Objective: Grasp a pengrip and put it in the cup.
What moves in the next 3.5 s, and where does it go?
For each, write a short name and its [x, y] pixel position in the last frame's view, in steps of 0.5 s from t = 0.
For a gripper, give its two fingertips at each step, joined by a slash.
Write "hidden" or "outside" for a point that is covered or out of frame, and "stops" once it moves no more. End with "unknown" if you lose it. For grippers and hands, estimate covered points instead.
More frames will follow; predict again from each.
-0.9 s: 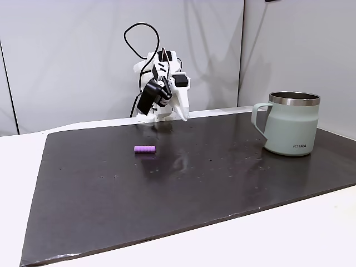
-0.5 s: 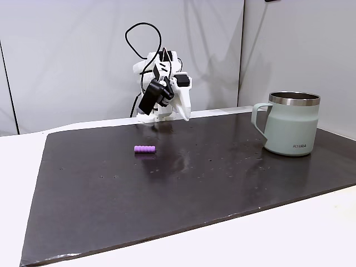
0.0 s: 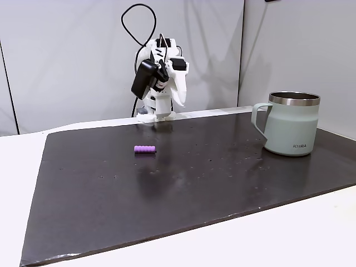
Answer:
purple pen grip: [145, 149] [145, 149] [145, 149] [155, 134] [167, 116] [186, 99] [234, 89] [281, 79]
white robot gripper: [184, 103]/[183, 106] [164, 116]/[161, 121] [148, 133]/[148, 130] [155, 126]/[155, 122] [169, 113]/[168, 110] [189, 100]/[187, 98] [237, 89]/[233, 88] [285, 78]/[279, 79]

